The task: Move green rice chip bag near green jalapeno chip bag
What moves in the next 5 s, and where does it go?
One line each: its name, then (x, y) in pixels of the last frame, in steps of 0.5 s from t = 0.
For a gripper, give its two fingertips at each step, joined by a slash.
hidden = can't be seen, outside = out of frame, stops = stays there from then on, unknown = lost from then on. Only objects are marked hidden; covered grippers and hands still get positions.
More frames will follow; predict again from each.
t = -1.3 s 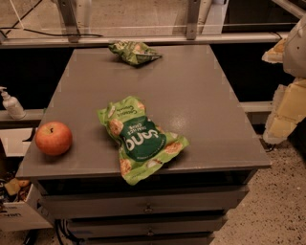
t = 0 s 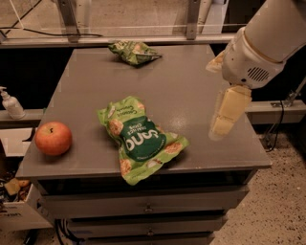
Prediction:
green rice chip bag: (140, 139) (140, 139) (140, 139) (140, 139) (140, 139) (139, 139) (136, 139) (139, 134) (158, 116) (172, 94) (177, 72)
robot gripper: (215, 137)/(207, 68) (195, 137)/(189, 74) (175, 136)/(171, 80) (160, 138)/(157, 86) (153, 147)/(153, 93) (145, 151)/(148, 102) (137, 147)/(140, 116) (135, 137)/(139, 123) (151, 116)/(154, 107) (168, 93)/(171, 84) (171, 72)/(174, 64)

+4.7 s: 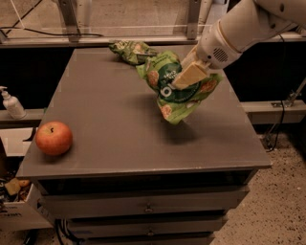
green rice chip bag: (177, 87) (177, 67) (177, 62) (176, 61) (173, 57) (167, 56) (165, 55) (167, 55) (171, 54) (172, 56) (174, 58)
robot gripper: (173, 86)/(176, 77) (171, 67)/(174, 59) (171, 63)/(174, 54) (169, 62)/(173, 54) (166, 59)/(169, 51) (160, 57)/(163, 50) (158, 56)/(161, 49) (160, 56)/(163, 49) (163, 53)/(165, 47) (163, 59)/(167, 44) (163, 65)/(169, 42)

